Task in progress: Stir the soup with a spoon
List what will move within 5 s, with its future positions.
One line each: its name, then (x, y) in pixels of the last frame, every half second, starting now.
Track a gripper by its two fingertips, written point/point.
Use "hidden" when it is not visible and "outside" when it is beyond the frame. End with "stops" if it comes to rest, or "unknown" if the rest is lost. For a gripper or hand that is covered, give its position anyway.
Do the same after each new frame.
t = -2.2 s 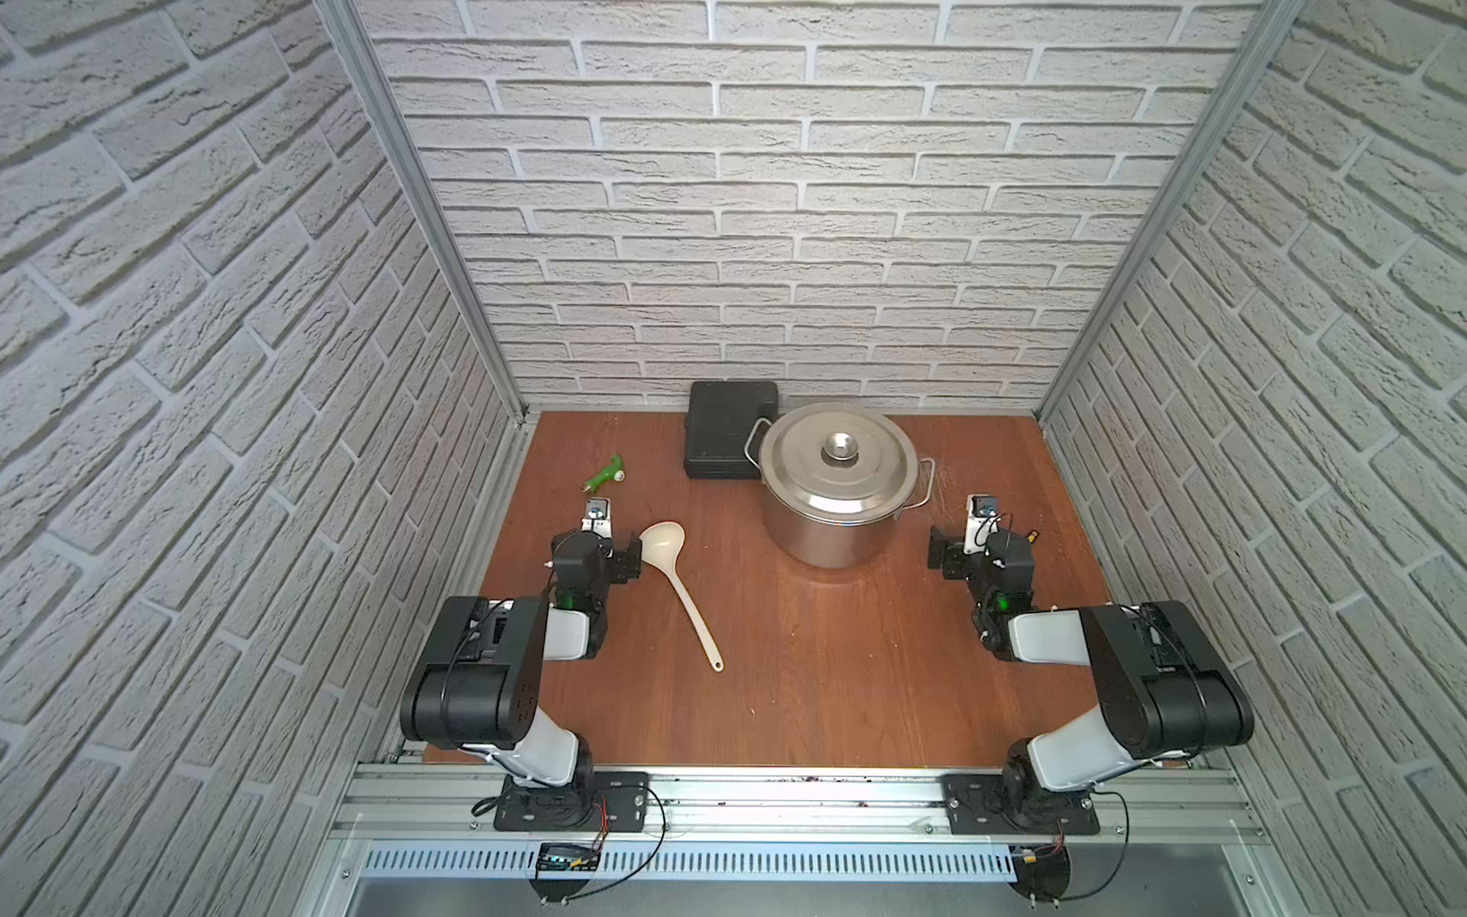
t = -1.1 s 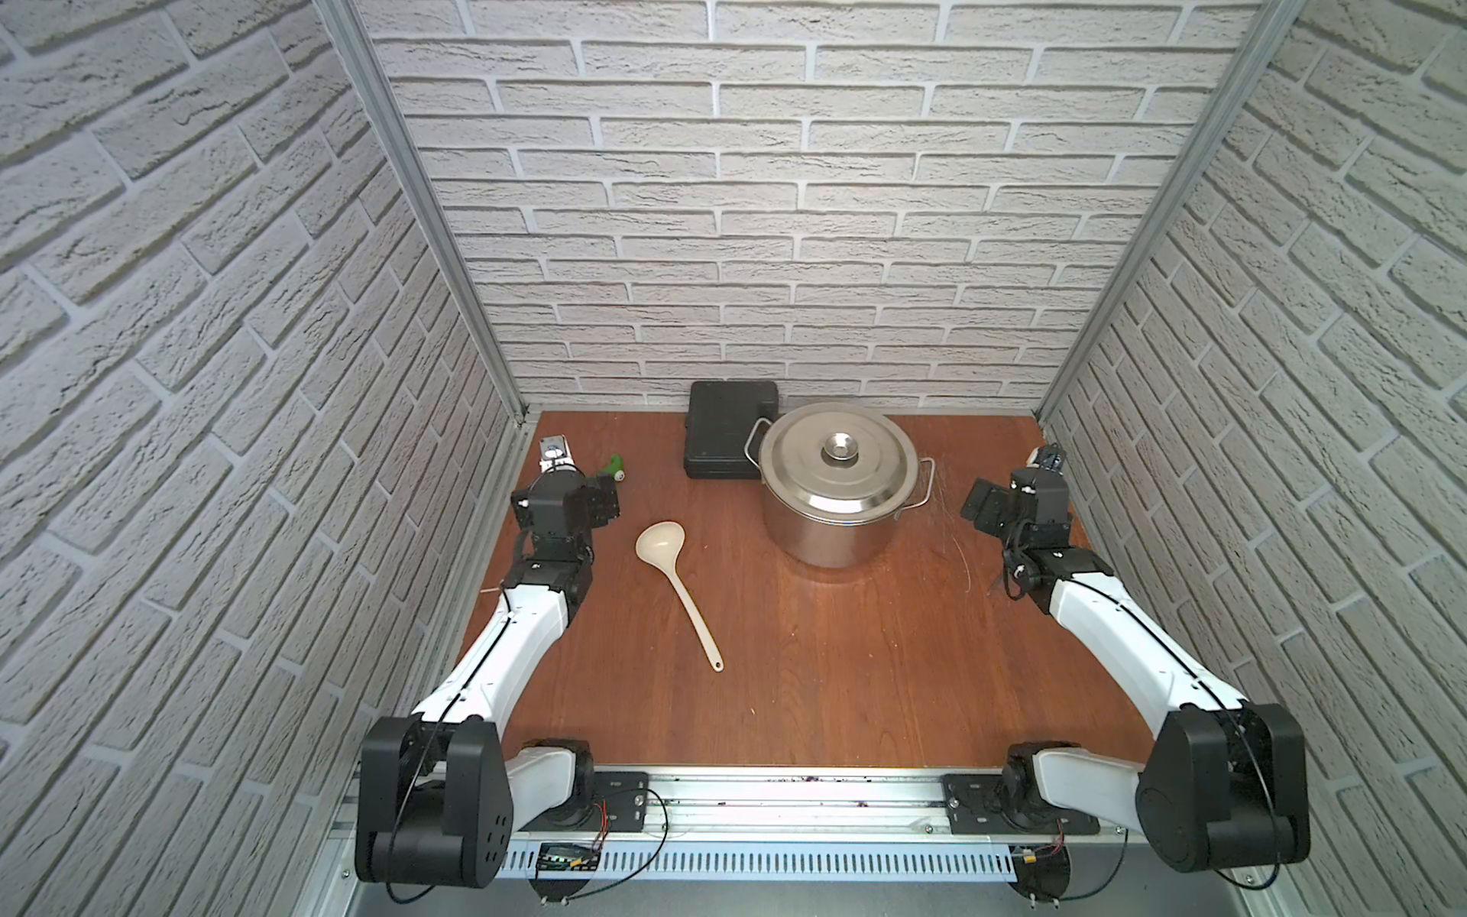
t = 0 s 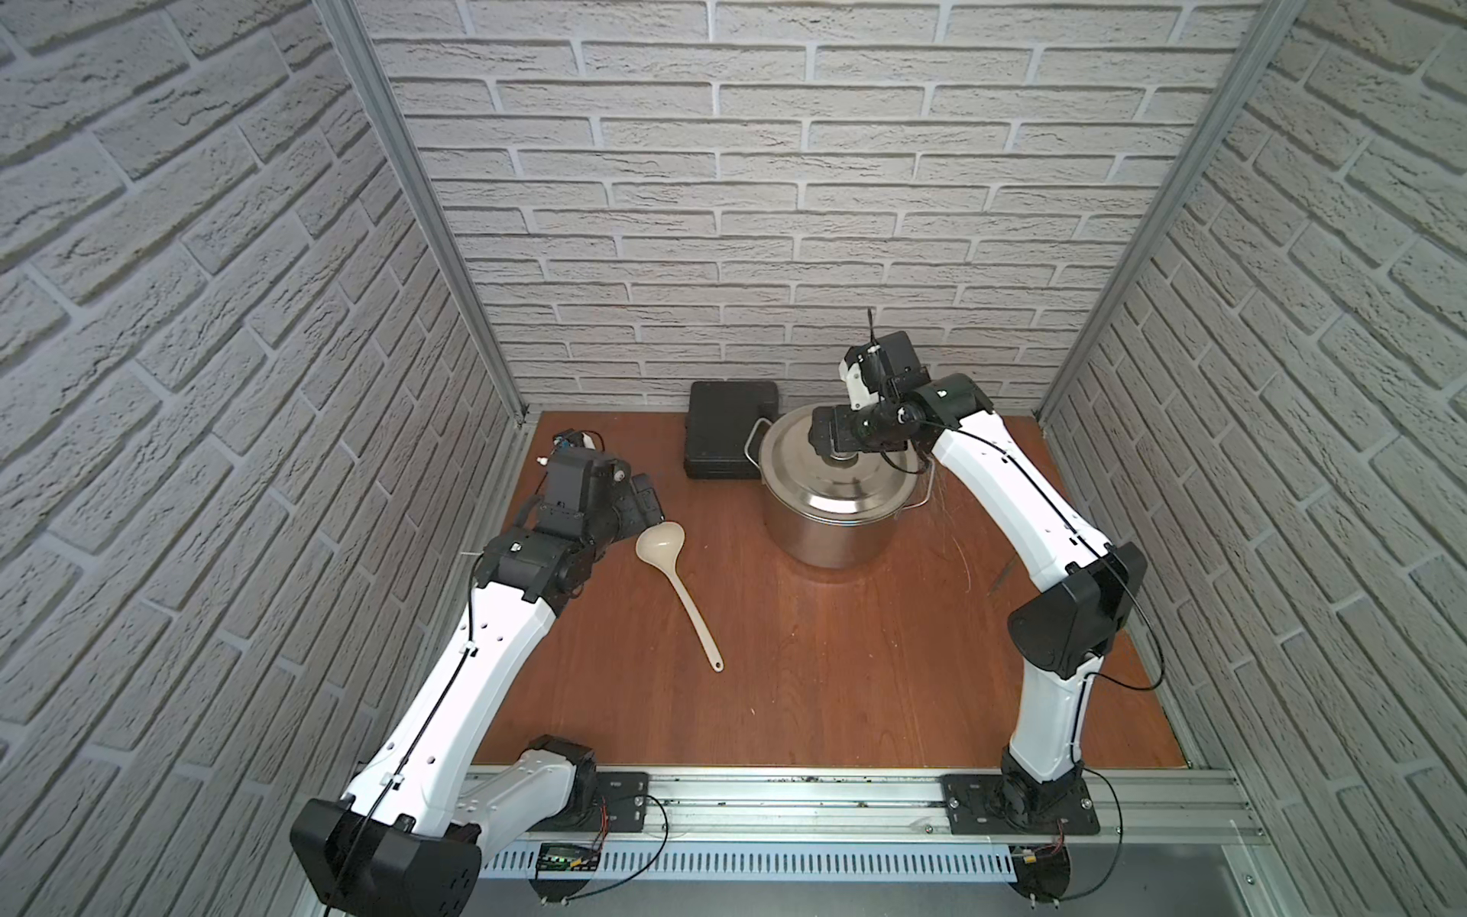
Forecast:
round steel pot lid: (839, 458) (839, 458) (839, 458) (839, 458) (838, 454) (837, 479) (834, 590) (825, 657) (814, 666) stops
robot's left gripper: (590, 512)/(650, 490) (585, 518)/(645, 495) (579, 523)/(640, 499) (579, 526)/(639, 501) (581, 525)/(640, 500) (579, 523)/(638, 497) (574, 513)/(632, 484) (578, 524)/(634, 493) (583, 562)/(635, 528) (613, 591)/(663, 558) (653, 608)/(686, 586)
robot's right gripper: (812, 438)/(865, 436) (817, 452)/(863, 448) (819, 448)/(857, 444) (823, 447)/(856, 444) (823, 434)/(856, 431) (827, 449)/(862, 443) (812, 587)/(844, 567) (815, 655)/(845, 634) (797, 660)/(825, 641) (792, 666)/(820, 647) (802, 658)/(843, 630)

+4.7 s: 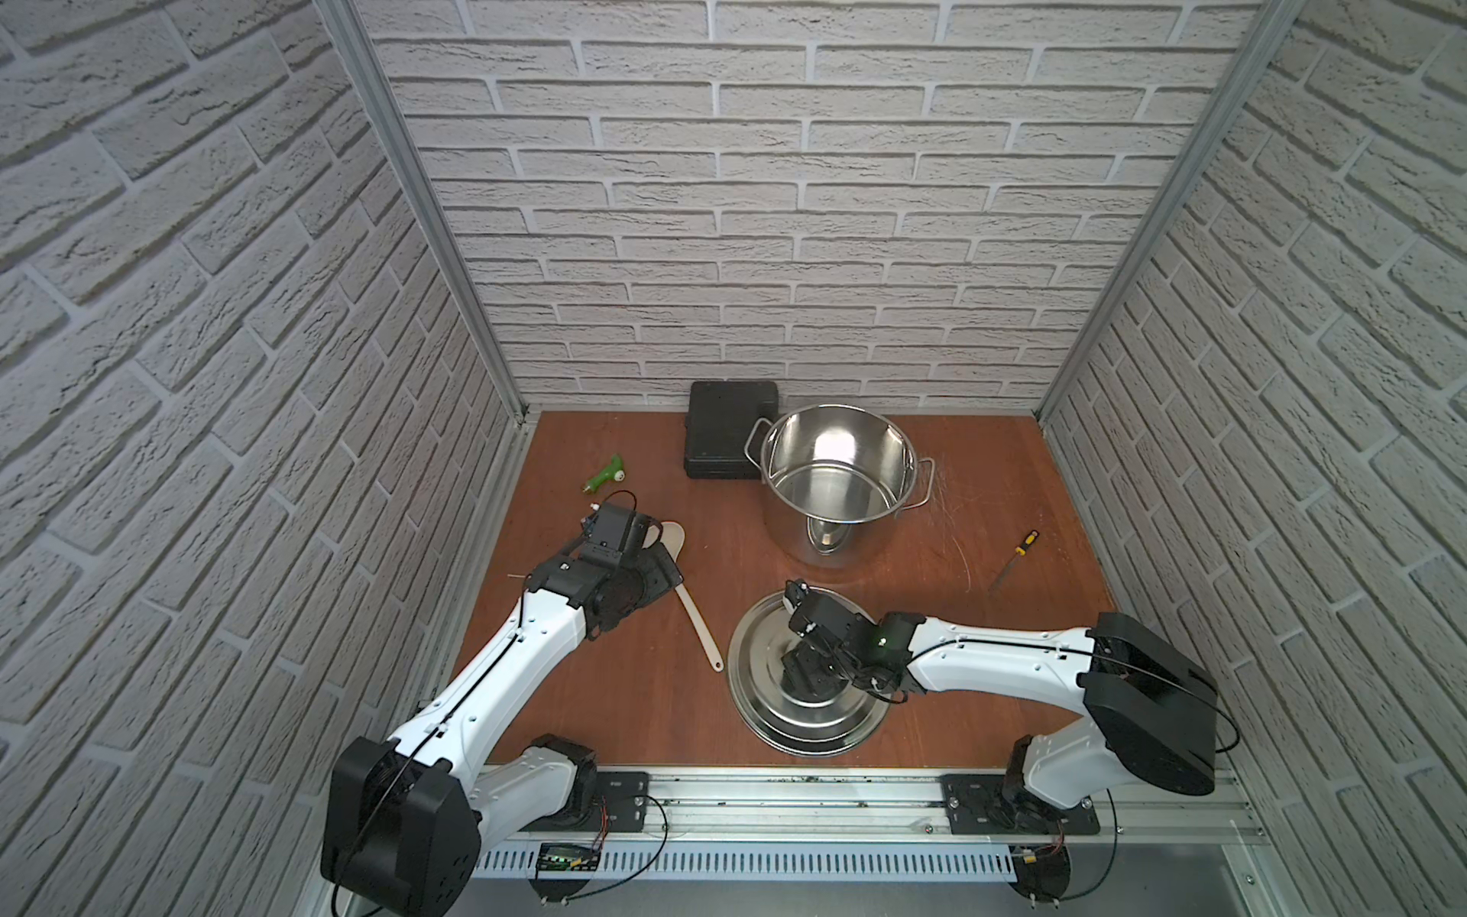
cream ladle spoon: (681, 591) (681, 591) (681, 591) (685, 590) (689, 585) (633, 555) (644, 399) (656, 374) (672, 383) stops
robot's left gripper: (624, 603)/(672, 572) (666, 616)/(694, 595) (683, 617)/(705, 599) (689, 603)/(702, 592) (694, 597)/(698, 593) (637, 566)/(641, 562) (658, 411)/(660, 408) (676, 387)/(677, 384) (689, 395)/(689, 390) stops
robot's right gripper: (787, 670)/(828, 643) (808, 632)/(850, 604) (827, 614)/(866, 588) (840, 607)/(880, 581) (837, 599)/(877, 574) (792, 581)/(834, 552) (753, 468)/(783, 473) (723, 464)/(736, 474) (708, 463)/(715, 469) stops

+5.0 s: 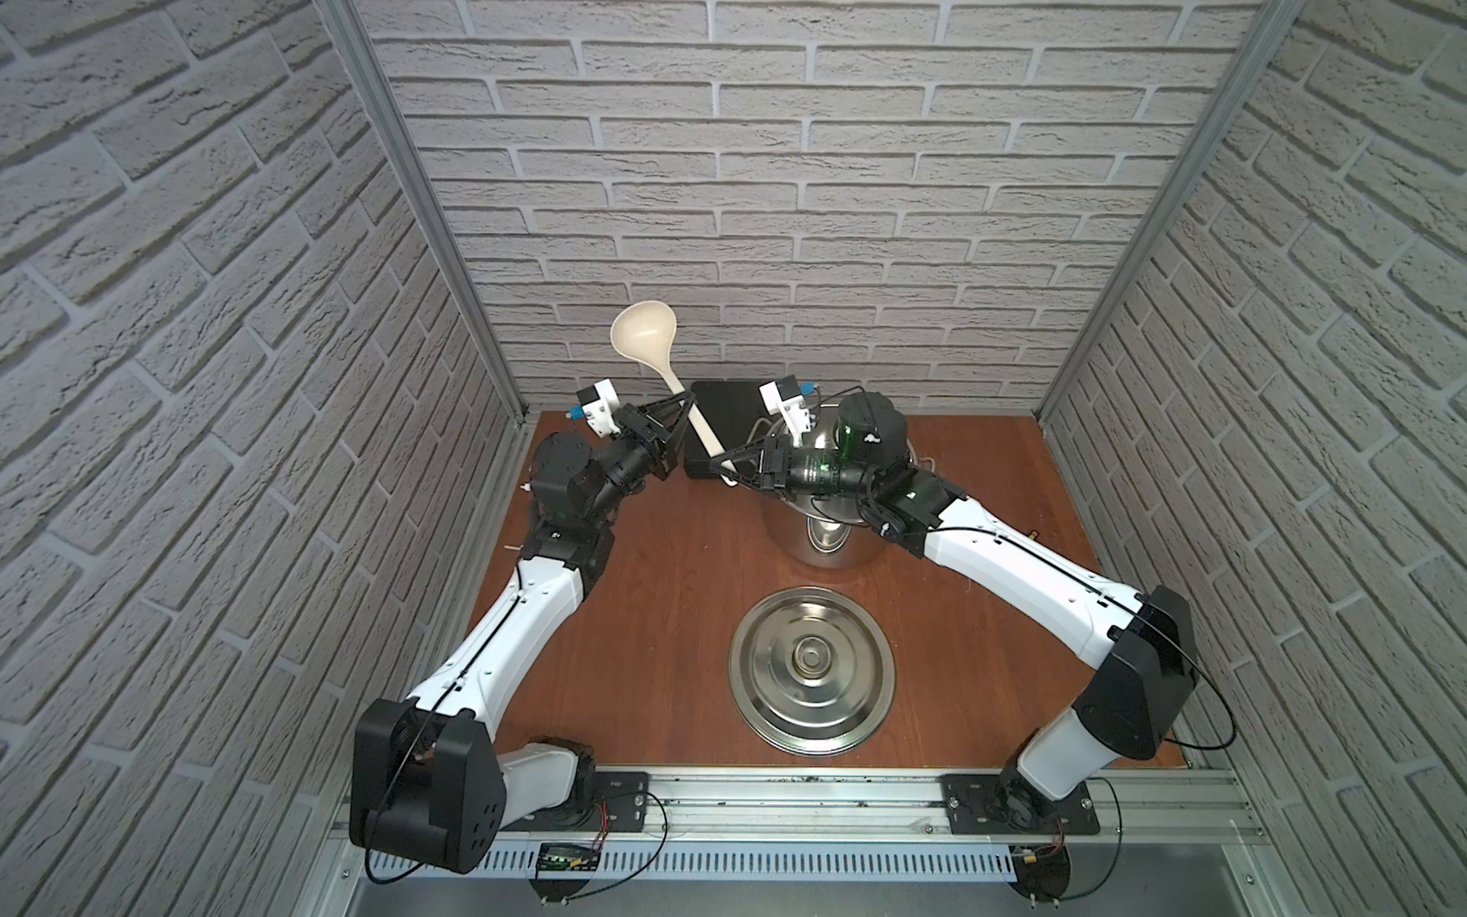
cream ladle spoon: (674, 390) (695, 404) (819, 423) (840, 456) (829, 476) (830, 490) (866, 468) (841, 472) (844, 472) (848, 468) (836, 481)
robot's left gripper: (694, 400)/(692, 396) (693, 434)/(688, 391) (624, 441)/(678, 412) (621, 468)/(688, 466) (625, 470)/(691, 467) (627, 473)/(693, 470) (636, 472)/(700, 466) (634, 474)/(698, 467) (637, 475)/(700, 467) (642, 479)/(705, 470) (635, 493)/(698, 483)
robot's right gripper: (710, 465)/(713, 467) (721, 468)/(724, 469) (860, 477)/(865, 475) (893, 504)/(897, 501) (870, 510)/(874, 507) (876, 534)/(880, 531) (904, 513)/(908, 510) (878, 505)/(882, 502) (888, 519)/(893, 516) (906, 502)/(910, 499) (867, 510)/(870, 507)

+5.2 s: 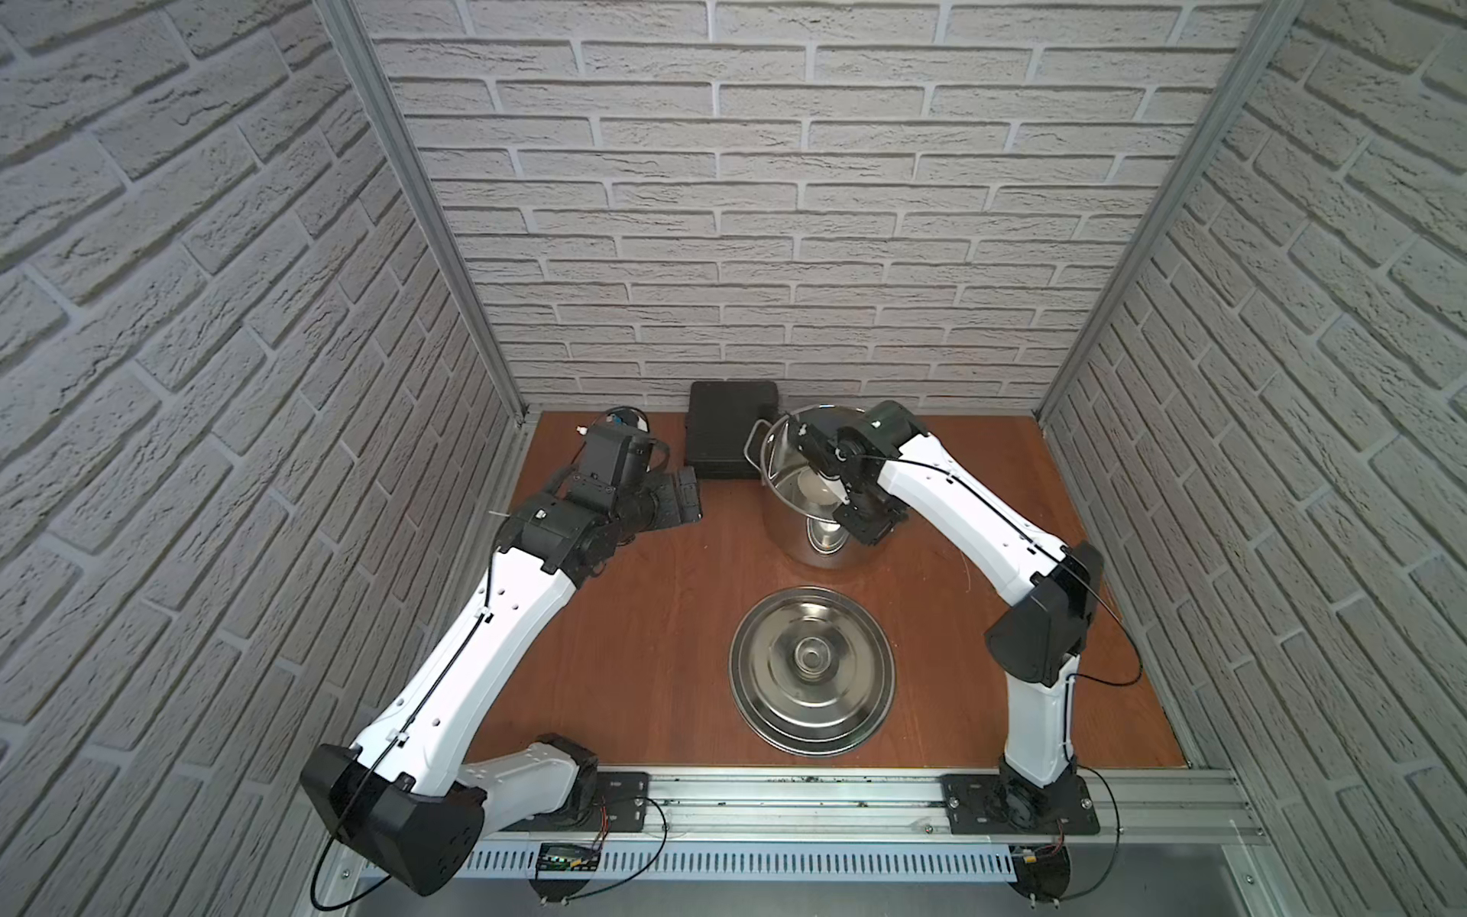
cream ladle spoon: (834, 495) (866, 479) (843, 465) (832, 494) (861, 484) (852, 471) (832, 495) (883, 491) (873, 492) (856, 497) (865, 482)
robot's left gripper: (635, 499)/(698, 488) (640, 495)/(702, 484) (639, 499)/(701, 488) (638, 506)/(699, 494) (645, 505)/(706, 494) (647, 504)/(708, 492) (645, 513)/(705, 502) (657, 512)/(717, 503) (682, 497)/(742, 496) stops
robot's right gripper: (883, 527)/(886, 523) (931, 523)/(936, 519) (876, 501)/(879, 498) (880, 530)/(883, 525) (940, 537)/(944, 533) (890, 500)/(894, 497) (880, 534)/(883, 530) (937, 539)/(941, 535) (887, 503)/(891, 500) (886, 538)/(890, 534) (934, 524)/(938, 521)

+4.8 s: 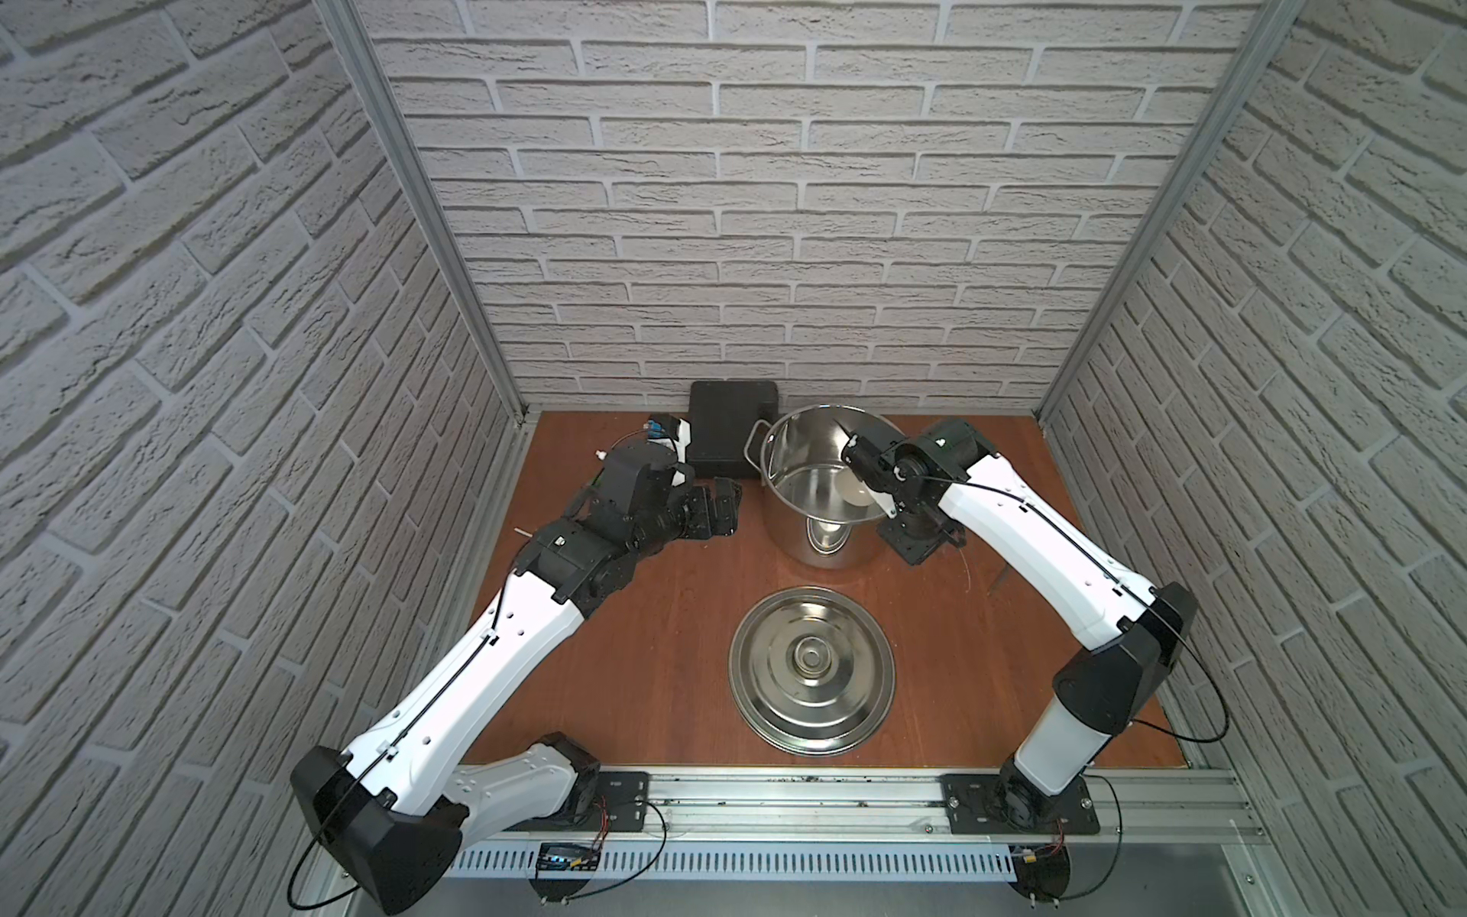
cream ladle spoon: (876, 493) (849, 467) (848, 489) (862, 473) (857, 473) (850, 496) (879, 473) (828, 482) (872, 483) (851, 471) (831, 488)
robot's left gripper: (680, 491)/(740, 491) (683, 491)/(744, 492) (678, 489)/(741, 490) (683, 491)/(746, 492) (685, 492)/(749, 495) (687, 488)/(750, 491) (699, 491)/(761, 496) (729, 496)/(786, 516) stops
robot's right gripper: (924, 542)/(929, 539) (896, 500)/(900, 496) (890, 534)/(894, 530) (930, 519)/(935, 516) (870, 511)/(874, 507) (908, 538)/(912, 534) (918, 509)/(922, 505) (873, 522)/(877, 519) (921, 533)/(925, 529) (895, 500)/(899, 497) (868, 526)/(871, 523)

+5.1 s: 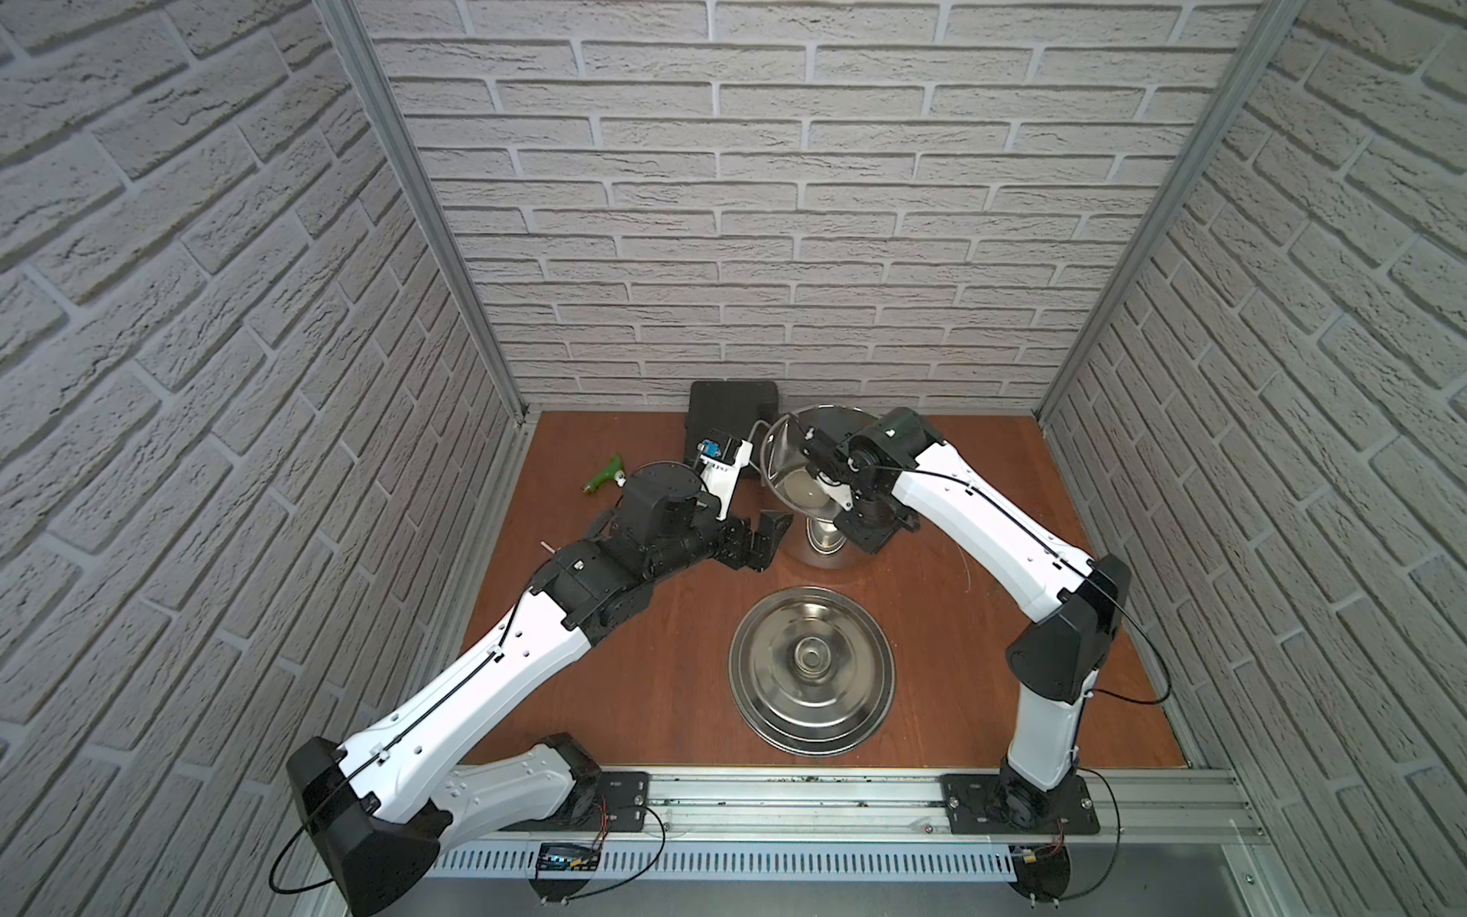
cream ladle spoon: (828, 493) (860, 481) (830, 477) (837, 488) (872, 490) (820, 485) (841, 500) (863, 476) (816, 491) (860, 502) (857, 475)
robot's left gripper: (735, 492)/(791, 519) (736, 487)/(793, 513) (731, 488)/(789, 512) (726, 487)/(784, 510) (725, 485)/(784, 508) (715, 488)/(774, 513) (714, 494)/(773, 518) (719, 496)/(777, 519) (718, 496)/(776, 519) (705, 510)/(764, 532) (703, 526)/(760, 552)
robot's right gripper: (877, 534)/(881, 530) (915, 527)/(919, 523) (880, 511)/(884, 508) (888, 539)/(892, 535) (925, 529)/(929, 525) (862, 518)/(866, 514) (896, 542)/(900, 538) (919, 518)/(923, 514) (862, 524)/(865, 521) (913, 550)/(917, 547) (901, 513)/(905, 510)

